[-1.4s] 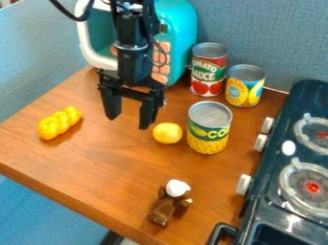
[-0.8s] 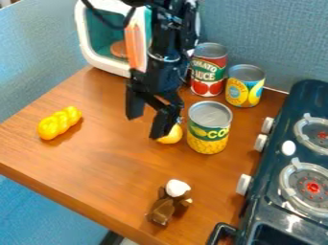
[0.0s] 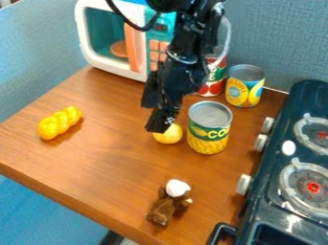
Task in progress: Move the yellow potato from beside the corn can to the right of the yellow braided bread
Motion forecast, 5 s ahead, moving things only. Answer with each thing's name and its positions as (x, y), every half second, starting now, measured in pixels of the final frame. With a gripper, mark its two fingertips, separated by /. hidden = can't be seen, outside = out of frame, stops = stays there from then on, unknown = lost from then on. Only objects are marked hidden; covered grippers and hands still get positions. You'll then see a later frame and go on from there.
yellow potato: (168, 133) (168, 133) (168, 133) (168, 133) (168, 133) (166, 133) (153, 135) (131, 141) (110, 146) (93, 152) (100, 156)
black robot gripper: (147, 106)/(152, 130) (143, 110)/(149, 132) (140, 113)/(147, 133) (142, 118)/(149, 137) (154, 127)/(160, 147) (160, 130)/(168, 148) (146, 133)/(156, 150) (123, 141)/(137, 155) (100, 149)/(118, 160) (81, 157)/(105, 165) (83, 164)/(109, 172)

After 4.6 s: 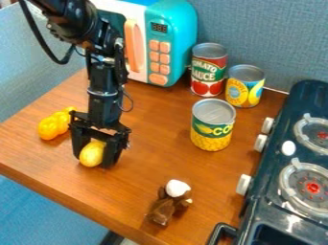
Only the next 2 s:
yellow potato: (94, 153) (101, 157) (104, 156) (99, 146) (96, 140)
black robot gripper: (80, 157)/(107, 166) (84, 165)/(110, 173) (81, 149)/(110, 156) (73, 117)/(102, 126) (69, 98)/(97, 108)

